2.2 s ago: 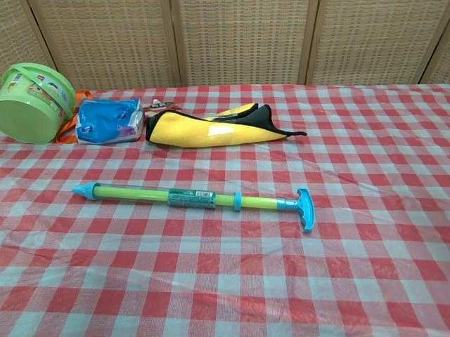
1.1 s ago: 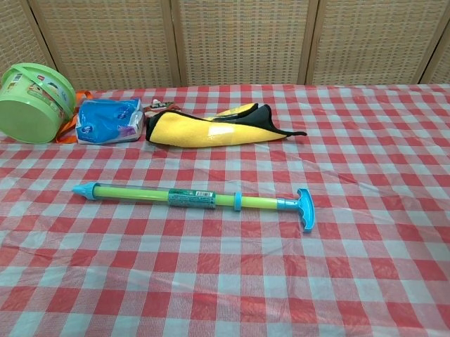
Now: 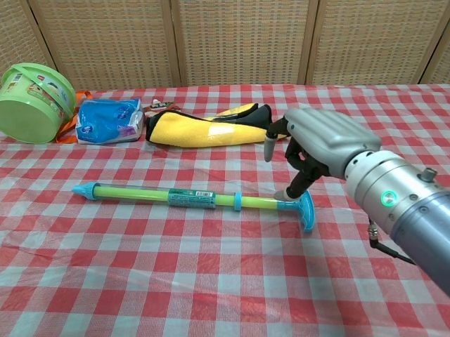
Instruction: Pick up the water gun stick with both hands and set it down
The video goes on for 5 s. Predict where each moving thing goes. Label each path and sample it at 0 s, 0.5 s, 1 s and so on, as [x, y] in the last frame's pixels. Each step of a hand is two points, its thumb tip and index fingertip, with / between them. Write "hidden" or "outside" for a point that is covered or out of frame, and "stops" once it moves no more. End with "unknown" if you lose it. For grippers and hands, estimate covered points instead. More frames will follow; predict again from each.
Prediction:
green and blue water gun stick: [194, 199] [194, 199] [194, 199] [195, 198] [196, 190] [195, 170] [196, 147] [203, 129] [210, 122] [216, 123] [222, 124]
left robot hand: outside outside outside outside outside outside outside [75, 147]/[94, 109] [102, 139]/[113, 112] [110, 136]/[119, 110] [113, 133]/[121, 111]
right robot hand: [276, 196]/[268, 159] [267, 208]/[264, 182] [268, 209]/[264, 189] [275, 210]/[272, 193] [282, 205]/[282, 189] [288, 180]/[287, 165] [293, 150]/[292, 136] [295, 134]/[295, 120] [301, 131]/[301, 116] [306, 133]/[306, 118] [311, 135]/[312, 120]

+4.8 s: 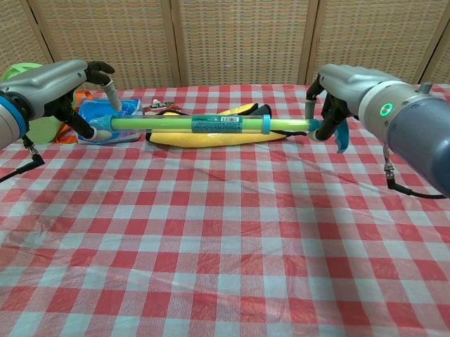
green and blue water gun stick: [219, 124] [227, 124] [229, 126] [228, 125] [229, 124] [229, 127] [228, 124] [227, 125] [238, 121] [252, 119] [287, 133]
left robot hand: [110, 134]/[118, 110] [117, 132]/[125, 113] [123, 133]/[131, 114] [125, 134]/[131, 116] [122, 134]/[128, 117] [109, 144]/[116, 129] [88, 153]/[95, 137] [72, 160]/[79, 144] [72, 161]/[78, 145] [78, 161]/[85, 145] [76, 173]/[91, 98]
right robot hand: [309, 134]/[309, 119] [315, 136]/[316, 120] [318, 137]/[318, 121] [318, 136]/[319, 120] [323, 135]/[324, 119] [337, 131]/[337, 115] [353, 119]/[354, 104] [368, 112]/[368, 97] [388, 102]/[389, 86] [410, 97]/[411, 81] [432, 111]/[435, 93]

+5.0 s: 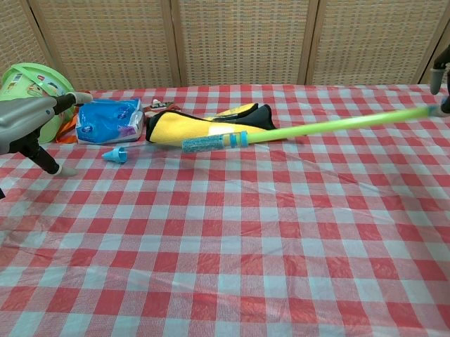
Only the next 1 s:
green and blue water gun stick: [287, 133] [283, 193] [282, 190]
left robot hand: [76, 173]/[91, 98] [57, 171]/[73, 91] outside
right robot hand: [432, 111]/[435, 93] [439, 128]/[432, 66] [449, 137]/[435, 78]

